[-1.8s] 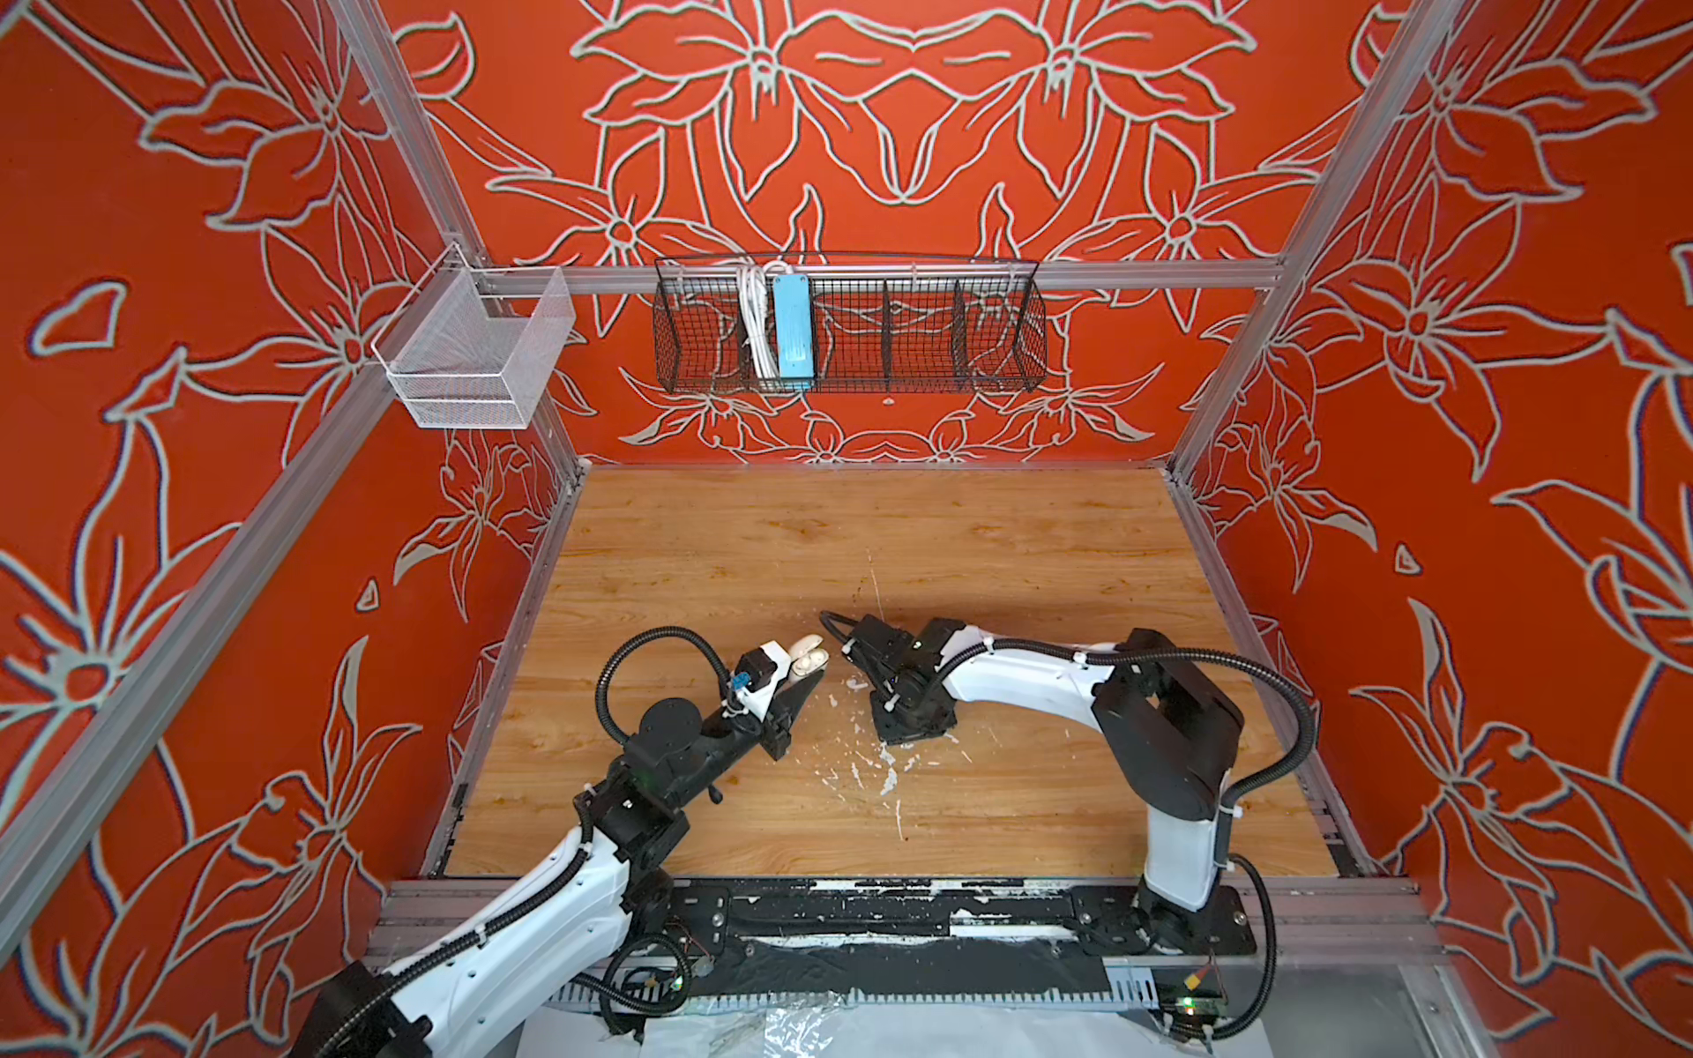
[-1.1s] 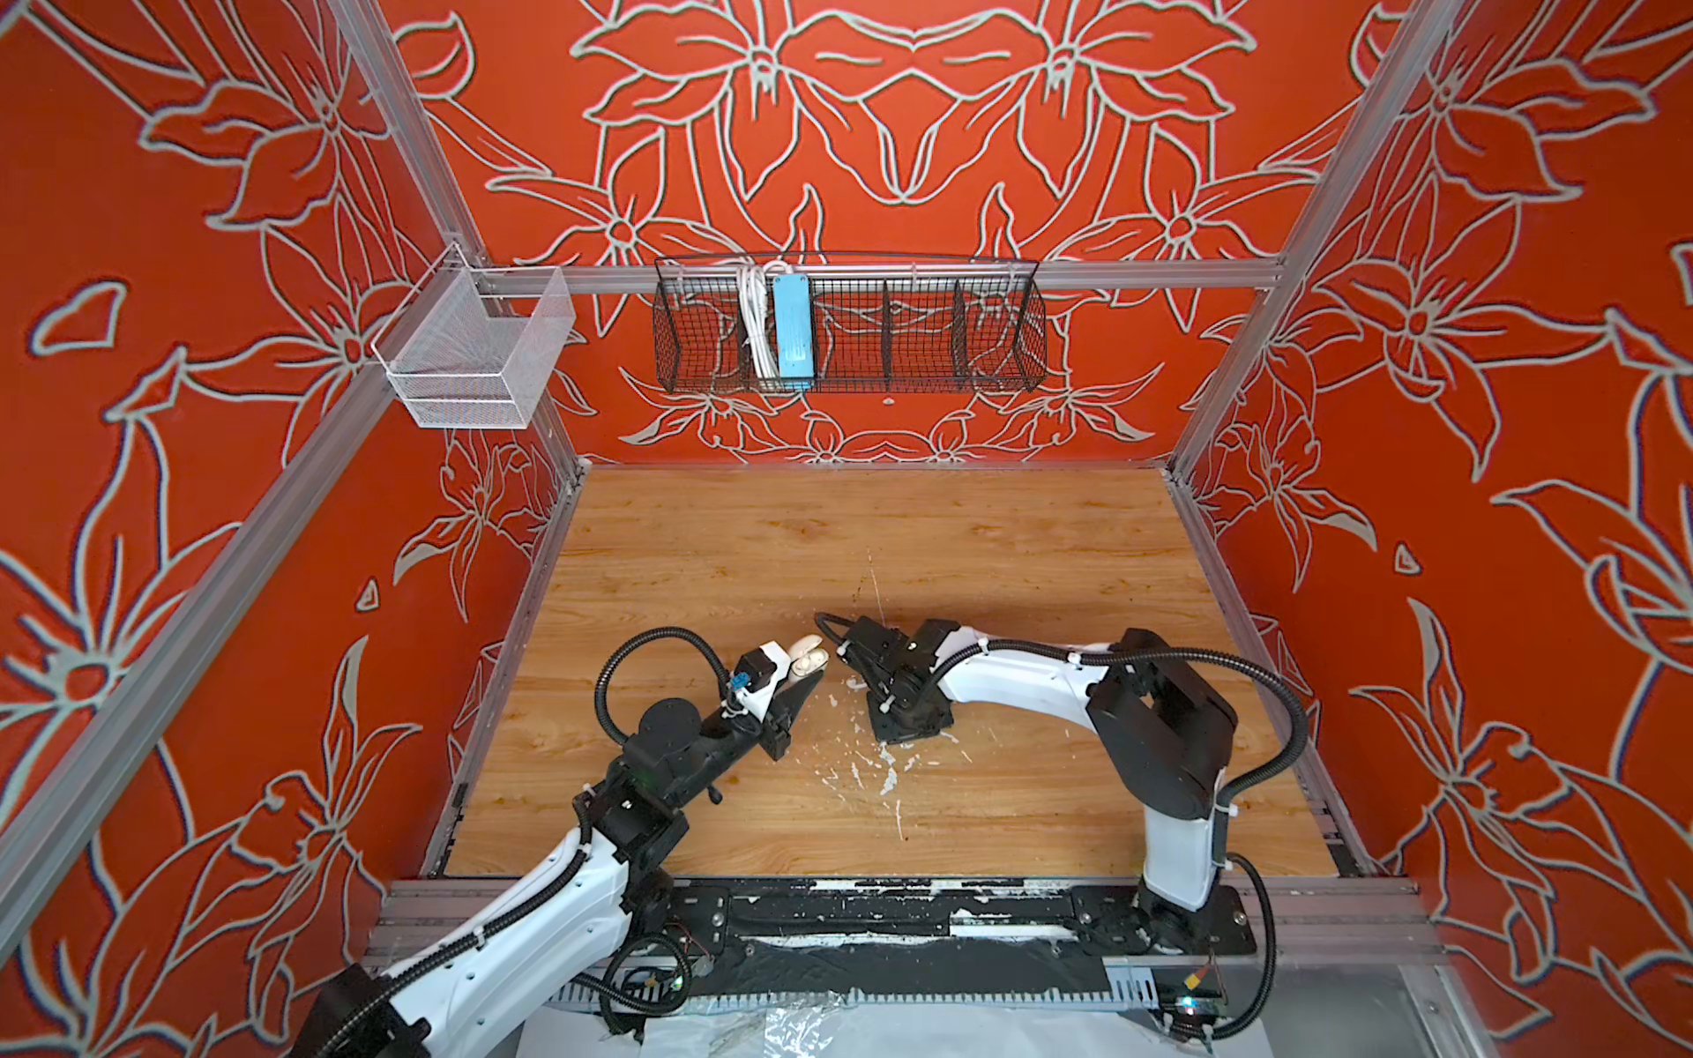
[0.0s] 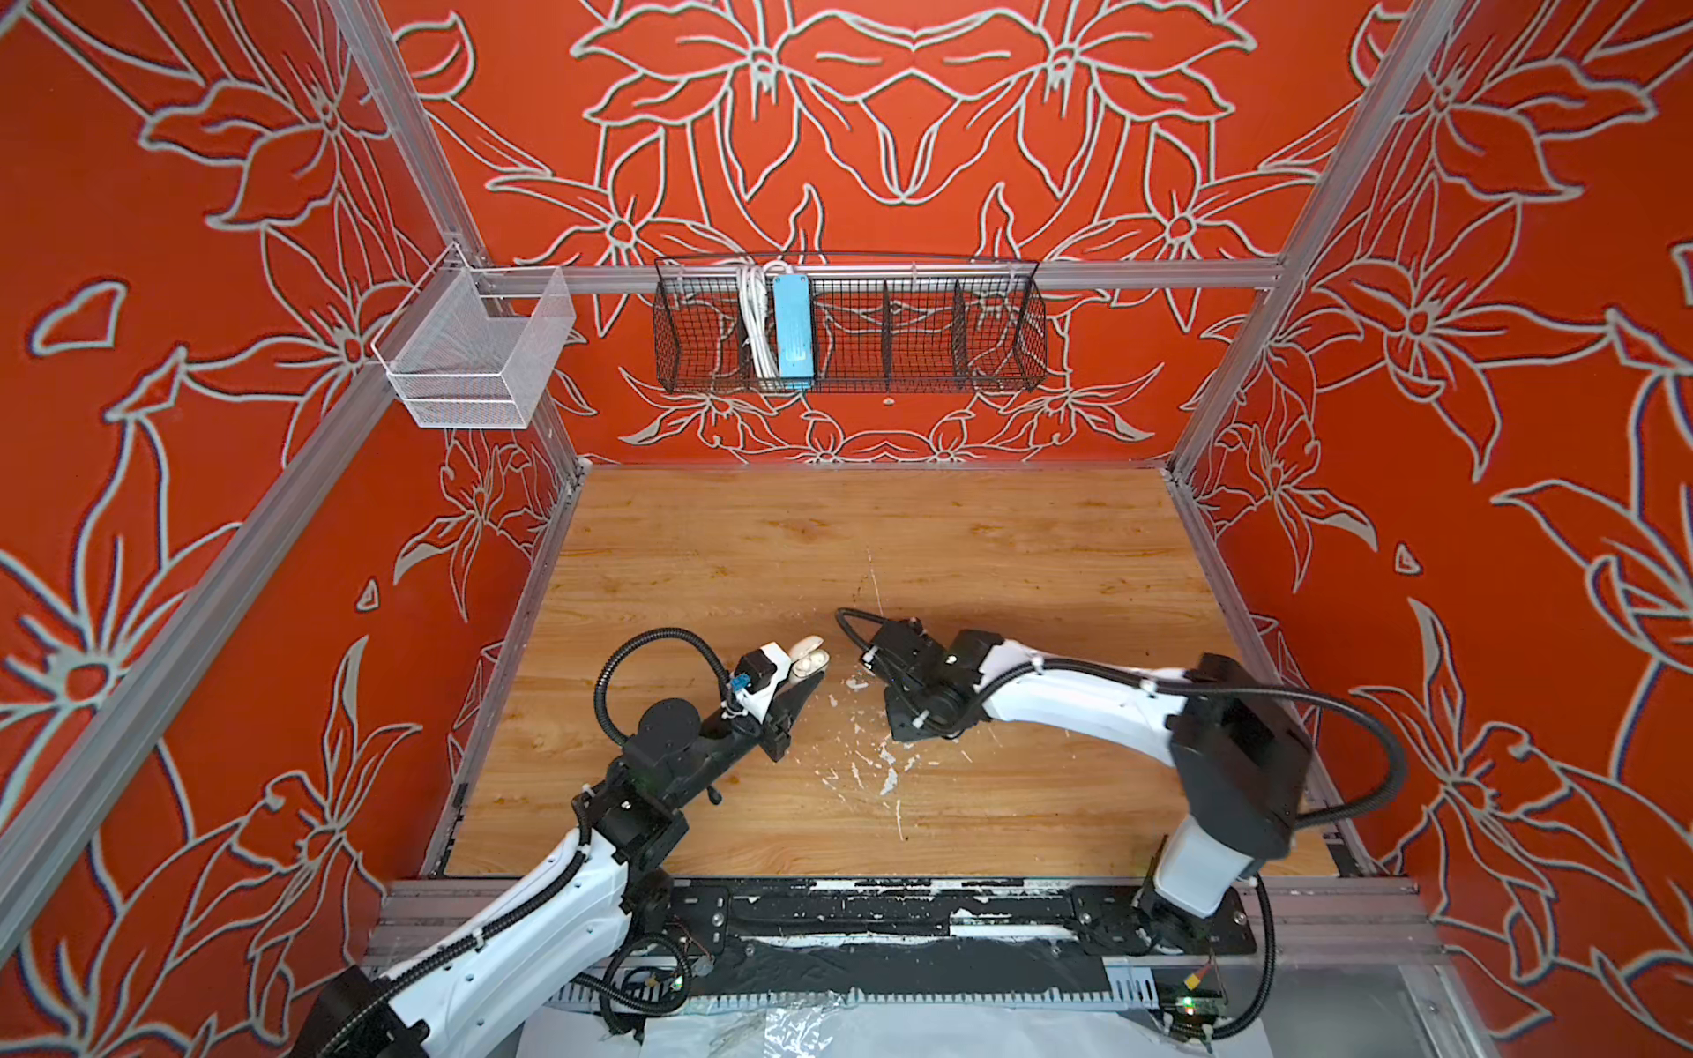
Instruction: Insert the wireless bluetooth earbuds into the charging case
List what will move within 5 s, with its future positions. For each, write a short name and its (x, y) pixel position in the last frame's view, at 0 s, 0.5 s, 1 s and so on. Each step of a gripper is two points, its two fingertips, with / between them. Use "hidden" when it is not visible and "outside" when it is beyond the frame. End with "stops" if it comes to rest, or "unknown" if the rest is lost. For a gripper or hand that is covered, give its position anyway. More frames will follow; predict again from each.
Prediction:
right gripper: (894, 733)/(902, 738) (881, 688)/(886, 696) (876, 664)/(878, 672) (854, 668)/(854, 677) (832, 676)/(824, 688) (817, 680)/(804, 693) stops

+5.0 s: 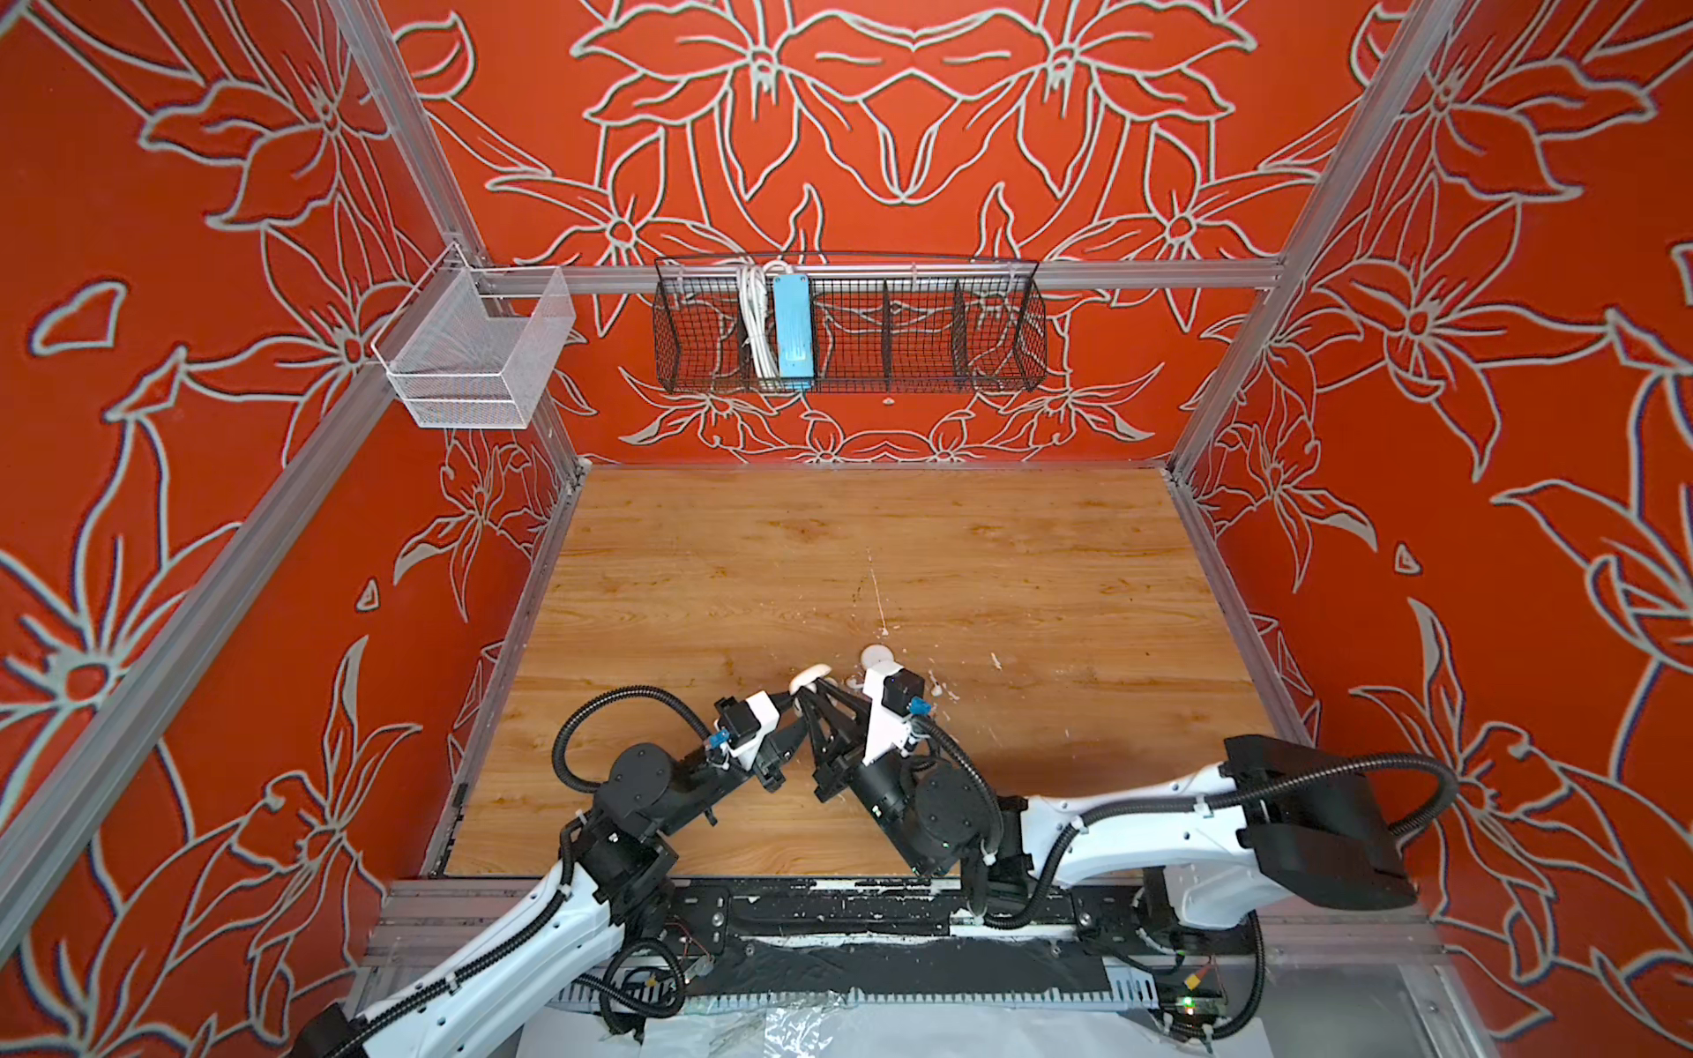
beige charging case: (812, 682) (812, 685) (815, 688) (809, 682) (817, 674) (840, 688) (854, 698) stops
left gripper: (807, 688)/(823, 704) (807, 690)/(823, 706) (809, 693)/(825, 706) (807, 688)/(825, 701) (817, 677)/(836, 693) (838, 688)/(855, 708) stops
right gripper: (817, 680)/(801, 690) (820, 688)/(804, 696) (823, 690)/(807, 701) (839, 696)/(812, 717) (923, 627)/(889, 635) (891, 640)/(872, 650) (876, 648)/(860, 661) (876, 651)/(860, 664) (881, 664)/(862, 680) (884, 661)/(862, 680) (907, 651)/(889, 672)

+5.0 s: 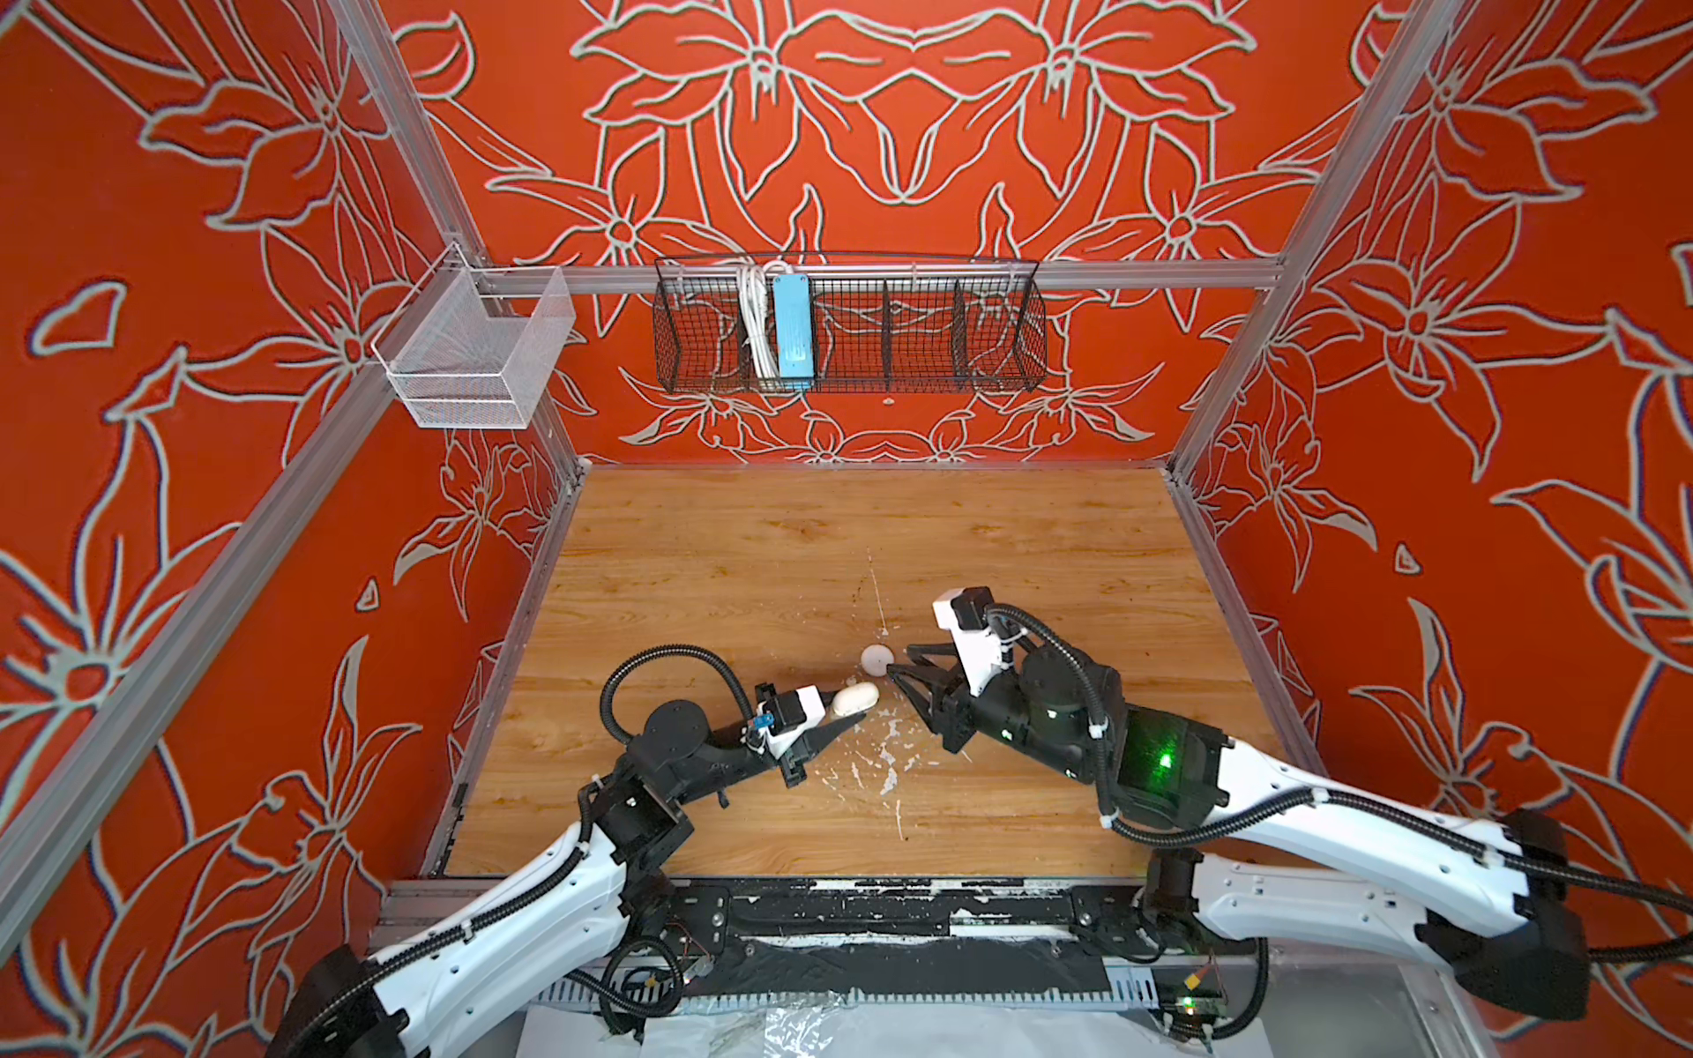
beige charging case: (854, 701) (849, 701) (834, 657) (795, 616) hidden (743, 651) (743, 651) (743, 651) hidden hidden hidden
left gripper: (849, 693)/(865, 714) (849, 693)/(865, 714) (827, 653)/(847, 668) (787, 612)/(806, 625) (757, 628)/(773, 644) (745, 624)/(763, 644) (755, 611)/(760, 636) (770, 598)/(757, 627) (825, 627)/(844, 643) stops
right gripper: (907, 651)/(889, 672) (857, 672)/(839, 690) (895, 654)/(869, 671) (923, 649)/(897, 658) (926, 652)/(902, 660) (928, 653)/(904, 661) (931, 653)/(912, 662) (934, 653)/(920, 664) (884, 616)/(873, 637) (876, 622)/(868, 643) (884, 632)/(875, 654)

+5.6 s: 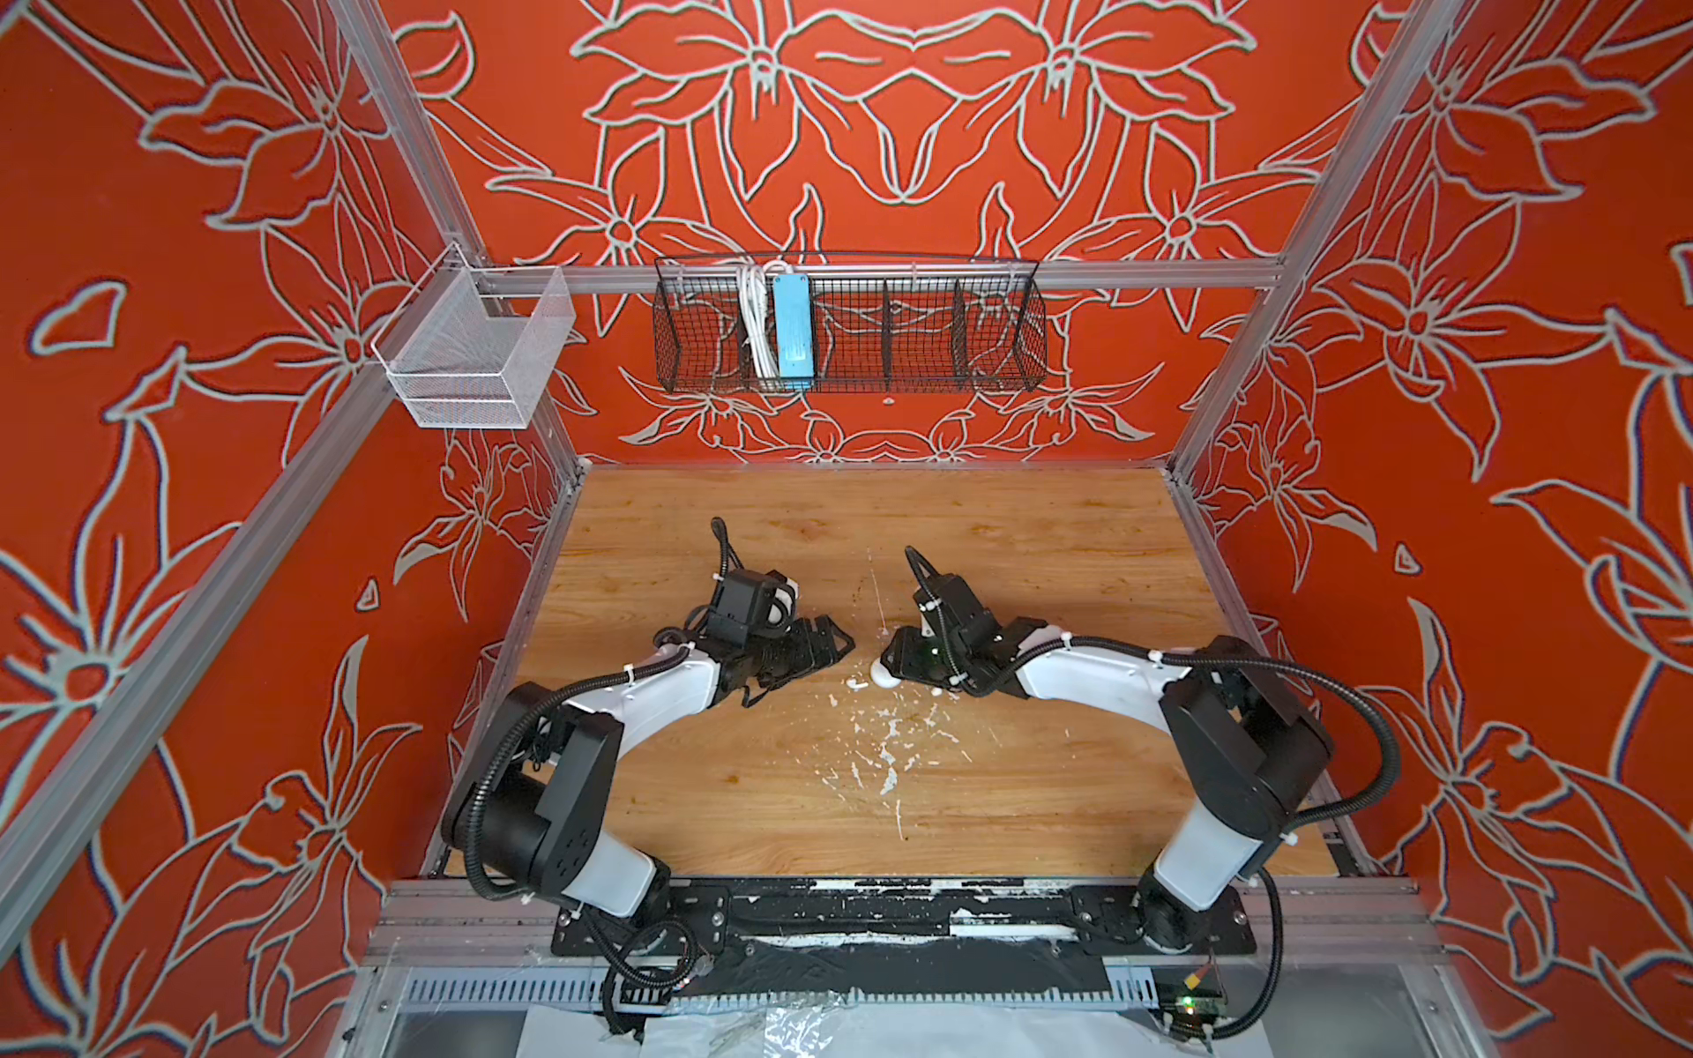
round white charging case: (884, 672) (885, 672) (886, 672) (886, 672) (894, 680) (906, 712) (918, 749) hidden hidden (910, 754) (910, 754)
left gripper: (833, 624)/(854, 643) (836, 627)/(856, 644) (839, 630)/(857, 645) (823, 624)/(840, 638) (817, 622)/(833, 635) (813, 625)/(830, 637) (808, 629)/(826, 640) (809, 651)/(832, 659) (839, 702)/(859, 713) (874, 753)/(890, 768) (895, 754)/(913, 771)
right gripper: (894, 645)/(884, 667) (880, 631)/(870, 653) (865, 616)/(857, 640) (867, 631)/(865, 655) (874, 645)/(878, 671) (893, 681)/(895, 706) (914, 722)/(912, 746) (903, 745)/(892, 764) (936, 740)/(928, 765) (973, 731)/(971, 763) (955, 737)/(952, 769)

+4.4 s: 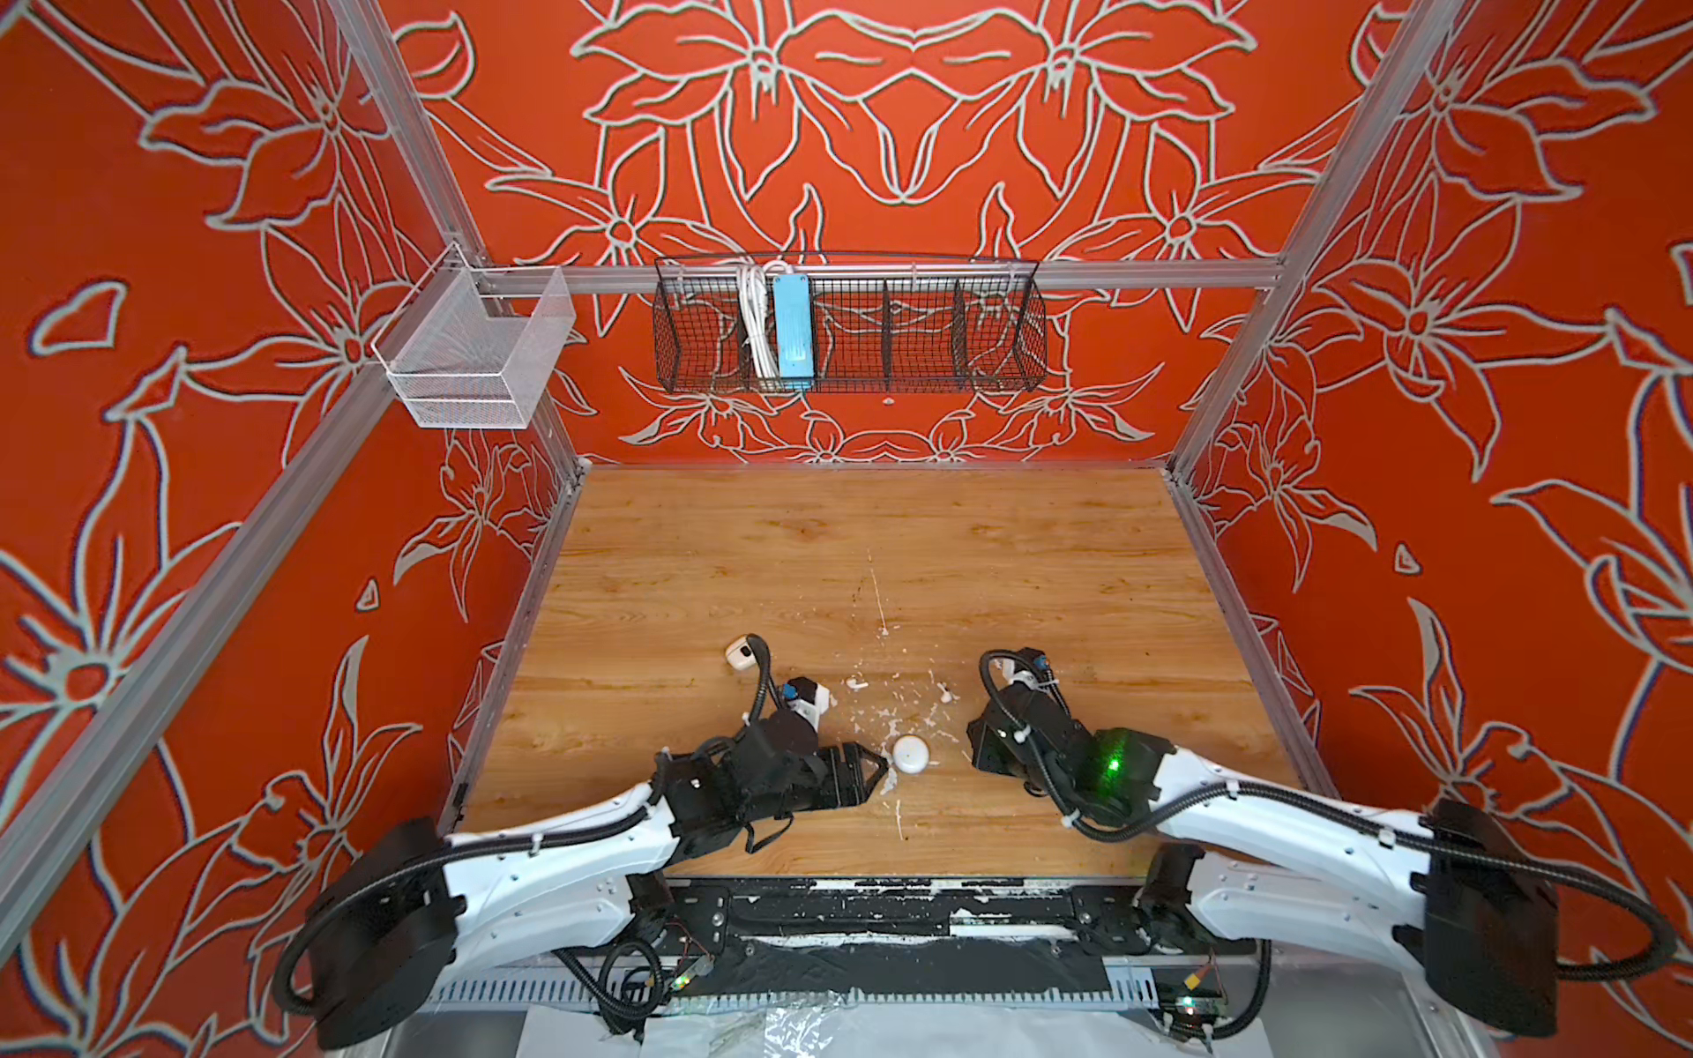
left gripper: (870, 751)/(886, 767) (894, 756)/(911, 772) (902, 744)/(924, 762) (903, 741)/(927, 758) (902, 740)/(926, 756) (902, 732)/(926, 756) (902, 727)/(926, 754) (899, 725)/(920, 751) (897, 722)/(915, 749) (897, 725)/(915, 753) (902, 734)/(918, 762)
right gripper: (976, 730)/(973, 762) (957, 738)/(954, 769) (944, 736)/(941, 768) (939, 735)/(936, 767) (936, 732)/(934, 764) (934, 730)/(931, 762) stops

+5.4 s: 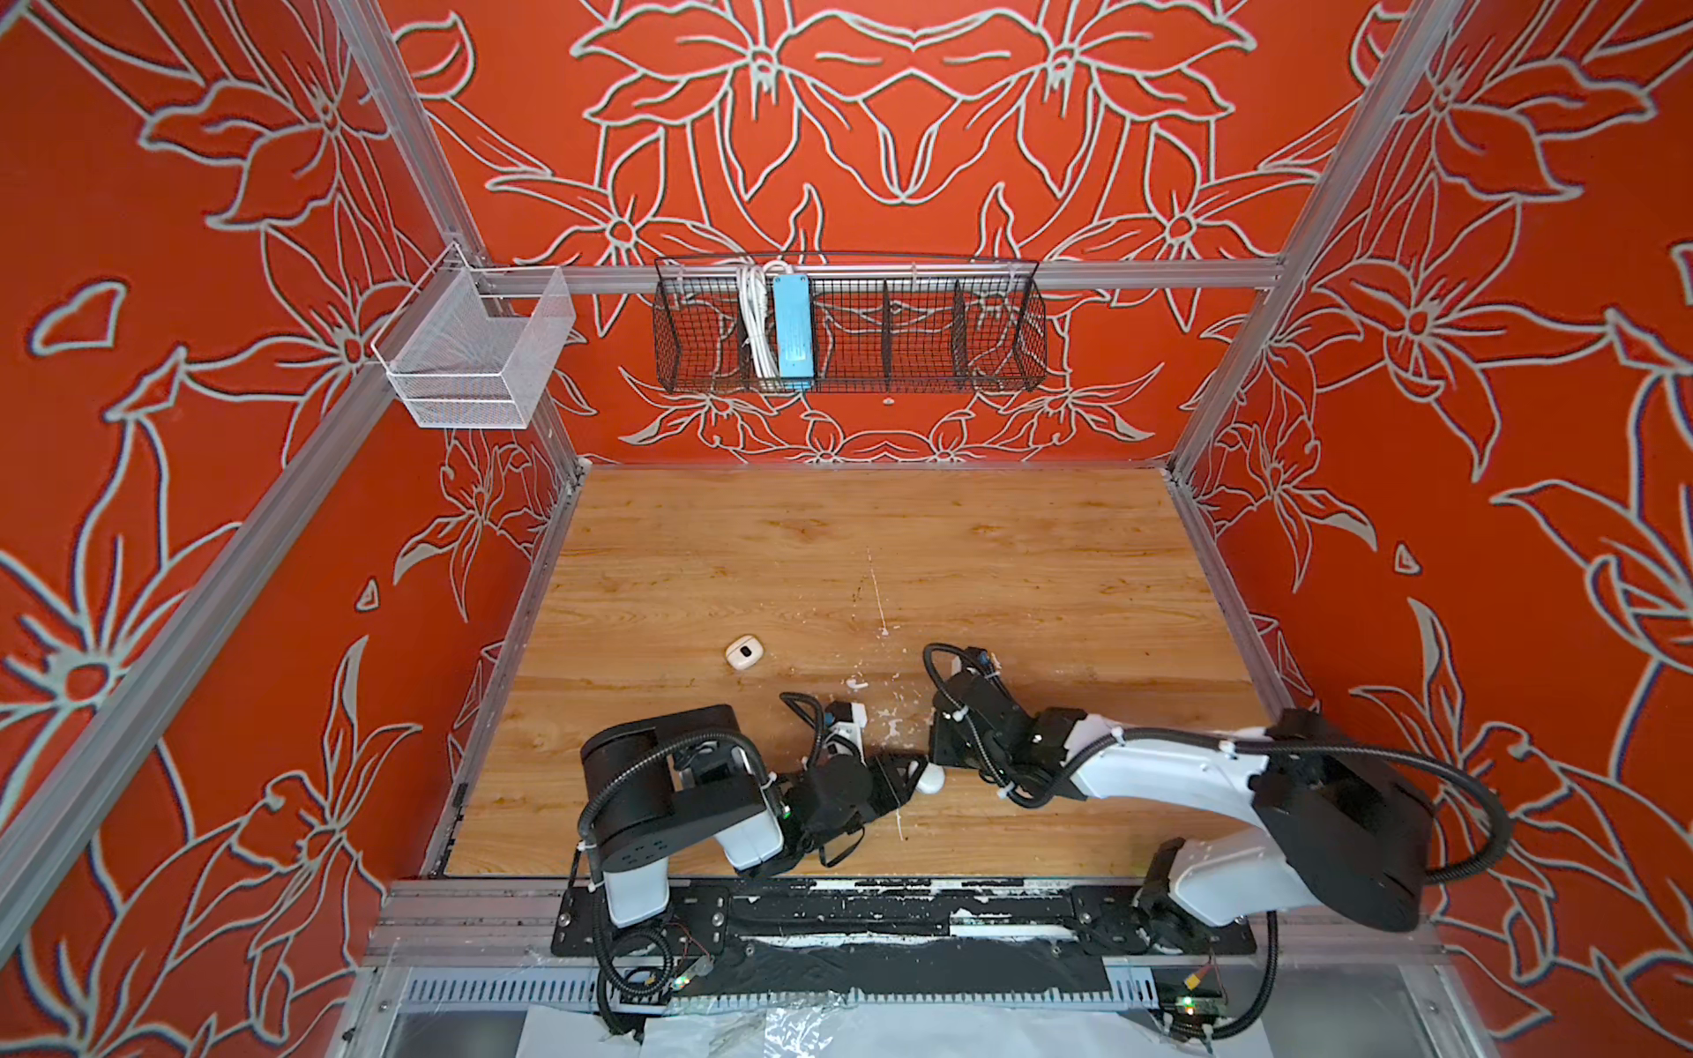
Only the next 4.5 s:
round white charging case: (928, 778) (862, 696) (842, 670) (852, 663) (860, 661) (860, 667) (862, 670) (859, 678) (888, 702) (883, 725)
left gripper: (915, 754)/(926, 778) (847, 681)/(857, 694) (831, 654)/(844, 667) (840, 645)/(852, 662) (846, 642)/(857, 660) (844, 645)/(858, 664) (846, 646)/(860, 668) (846, 654)/(860, 689) (860, 691)/(860, 744) (862, 707)/(863, 754)
right gripper: (936, 733)/(934, 762) (983, 706)/(960, 718) (921, 694)/(909, 716) (898, 675)/(890, 704) (885, 663)/(878, 697) (883, 661)/(871, 701) (879, 661)/(864, 699) (870, 665)/(855, 695) (907, 686)/(888, 718) (898, 707)/(883, 741)

